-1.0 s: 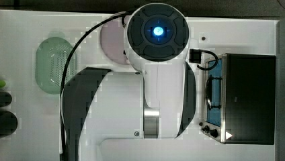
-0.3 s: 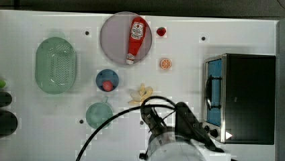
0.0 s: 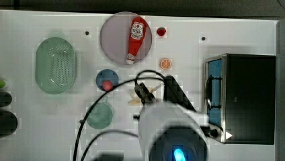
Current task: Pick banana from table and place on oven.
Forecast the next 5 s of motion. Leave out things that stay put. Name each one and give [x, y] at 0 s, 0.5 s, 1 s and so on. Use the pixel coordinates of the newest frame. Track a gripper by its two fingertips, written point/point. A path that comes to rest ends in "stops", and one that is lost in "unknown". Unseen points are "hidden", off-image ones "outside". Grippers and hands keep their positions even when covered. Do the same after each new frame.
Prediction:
peeled toy banana: [141, 95] [141, 95] [141, 95] [141, 95] [141, 96] hidden hidden [203, 79] [252, 97] hidden hidden
gripper: [161, 118]/[145, 93] [156, 115]/[144, 97] [153, 106]/[142, 91] [151, 103]/[140, 89] [144, 103]/[138, 94] [144, 93]/[139, 87] [150, 86]/[144, 77] [203, 89]/[197, 76] [259, 107]/[252, 97] [260, 114]/[248, 102] [259, 106]/[239, 90]

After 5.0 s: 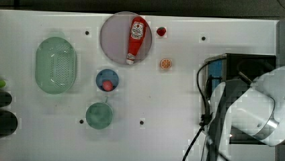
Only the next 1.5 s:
gripper: [257, 104]/[237, 88] [221, 94]/[201, 72] [153, 100]/[134, 74] [166, 117]/[148, 88]

